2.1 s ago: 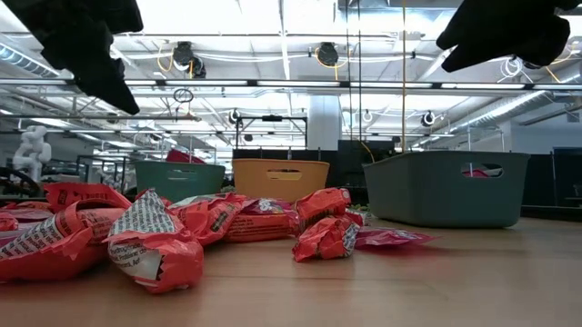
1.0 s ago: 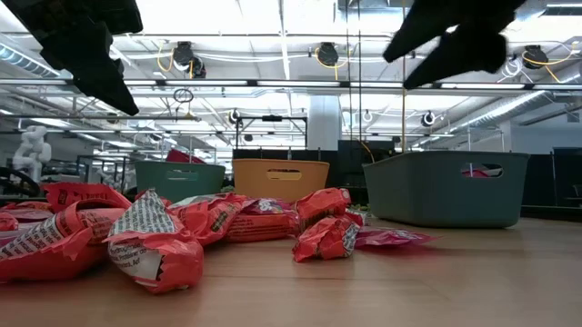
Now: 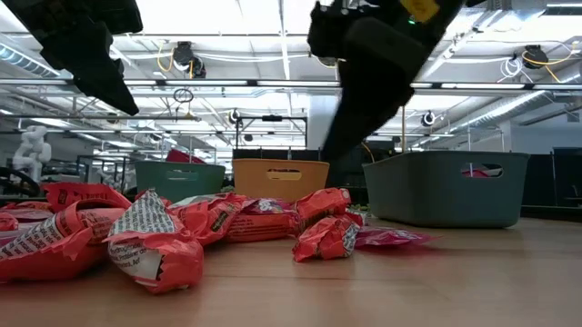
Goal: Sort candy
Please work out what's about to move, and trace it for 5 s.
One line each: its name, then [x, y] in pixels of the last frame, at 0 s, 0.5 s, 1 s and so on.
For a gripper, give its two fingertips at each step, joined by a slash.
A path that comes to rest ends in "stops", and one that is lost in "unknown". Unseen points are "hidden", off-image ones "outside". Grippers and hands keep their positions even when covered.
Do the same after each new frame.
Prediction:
red candy bar with white label: [344, 218] [344, 218] [344, 218] [350, 186] [357, 147] [379, 103] [424, 122] [439, 135] hidden hidden hidden
robot's left gripper: [136, 113]/[131, 104] [137, 113]/[132, 103] [138, 112]/[132, 102] [138, 112]/[132, 102] [138, 112]/[133, 102] [135, 113]/[129, 102] [133, 113]/[127, 102] [133, 113]/[126, 102] [133, 113]/[126, 102] [136, 109]/[130, 97] [143, 102]/[139, 88]
robot's right gripper: [333, 162]/[337, 163] [360, 188]/[339, 177] [363, 229]/[329, 209] [356, 220]/[345, 214] [338, 136]/[337, 137] [365, 92]/[365, 92] [408, 118]/[408, 118] [423, 125]/[424, 125] [421, 120]/[427, 124] [415, 114]/[423, 121] [420, 106]/[429, 115]

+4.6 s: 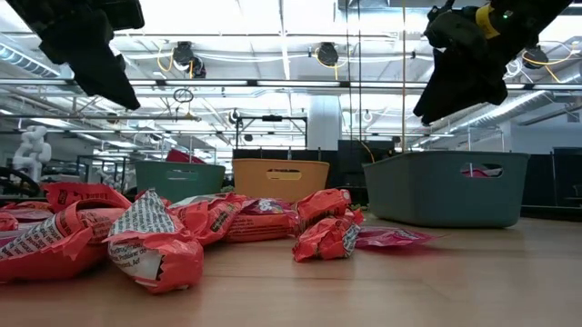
pink candy packet: [24, 210] [24, 210] [24, 210] [24, 210] [24, 210] [24, 210] [24, 210] [24, 210] [23, 211] [21, 206] [36, 168]
robot's left gripper: [138, 107]/[132, 94] [143, 102]/[140, 88] [151, 99]/[148, 86] [155, 103]/[153, 83] [148, 106]/[147, 77] [83, 150]/[83, 139] [65, 173]/[44, 171] [69, 193]/[31, 198] [46, 217]/[1, 229] [32, 214]/[14, 218] [57, 174]/[54, 174]
robot's right gripper: [416, 113]/[424, 120] [421, 105]/[430, 114] stops

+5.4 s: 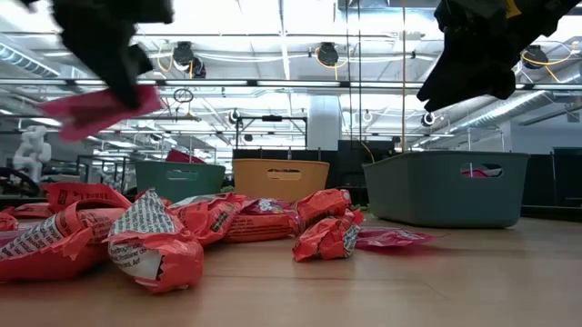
pink candy packet: [100, 109] [191, 112] [267, 119] [282, 144] hidden hidden hidden hidden hidden hidden hidden
robot's left gripper: [147, 108]/[146, 107] [252, 79]/[253, 78] [290, 118]/[291, 117] [290, 131]/[292, 130] [282, 138]/[286, 134] [222, 110]/[226, 103] [127, 132]/[133, 126] [105, 128]/[110, 122] [94, 121]/[94, 108] [81, 137]/[77, 129] [95, 161]/[85, 163]
robot's right gripper: [418, 99]/[425, 108] [417, 109]/[424, 117] [419, 111]/[425, 119] [413, 92]/[411, 100] [414, 108]/[409, 110] [409, 101]/[404, 104] [404, 94]/[399, 98] [402, 91]/[398, 96] [401, 90]/[398, 96] [422, 88]/[411, 99] [422, 88]/[411, 99]

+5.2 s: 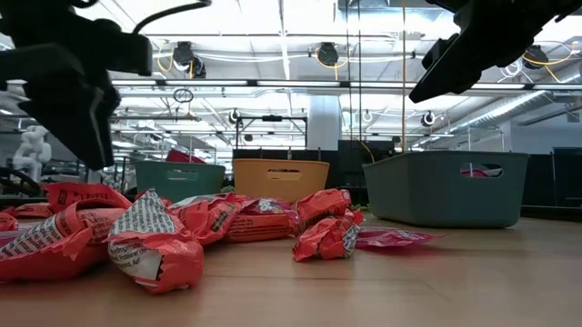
dark red candy packet: hidden hidden hidden hidden hidden hidden hidden hidden hidden [167, 102] [172, 119]
robot's left gripper: [113, 166]/[104, 170] [134, 164]/[128, 167] [147, 168]/[143, 168] [154, 171]/[152, 170] [138, 193]/[137, 194] [132, 212]/[127, 214] [128, 213]/[128, 214] [133, 198]/[132, 198] [144, 155]/[144, 155] [176, 101]/[176, 101] [192, 114]/[192, 114]

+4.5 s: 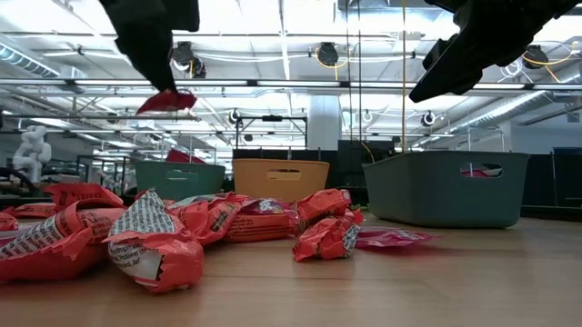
dark red candy packet: [167, 102] [172, 119] [177, 137] hidden hidden hidden hidden hidden hidden hidden hidden
robot's left gripper: [176, 101]/[176, 101] [192, 114]/[192, 114] [181, 139]/[182, 139] [177, 140]/[181, 140] [164, 136]/[170, 135] [158, 110]/[163, 106] [149, 87]/[148, 79] [145, 124]/[138, 118] [142, 141]/[133, 136] stops
robot's right gripper: [422, 87]/[411, 99] [422, 88]/[412, 99] [422, 88]/[412, 99] [422, 88]/[412, 99] [422, 88]/[412, 99] [422, 88]/[412, 99] [414, 77]/[405, 90] [408, 68]/[400, 84] [372, 95]/[369, 106] [324, 110]/[326, 117] [303, 94]/[307, 101]

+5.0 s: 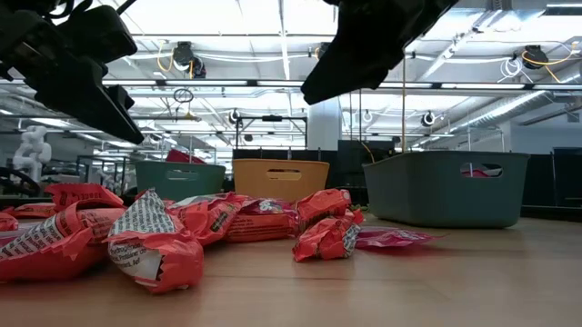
crinkled red wrapped candy: [337, 214] [337, 214] [337, 214] [337, 214] [337, 214] [337, 214] [340, 214] [332, 184] [358, 143] [411, 107] [441, 129]
robot's right gripper: [303, 94]/[307, 101] [299, 101]/[304, 107] [303, 114]/[309, 124] [303, 118]/[314, 133] [305, 131]/[311, 141] [309, 200]/[312, 195] [330, 221]/[330, 212] [324, 192]/[325, 190] [329, 106]/[331, 107] [409, 107]/[413, 107] [430, 129]/[435, 128]

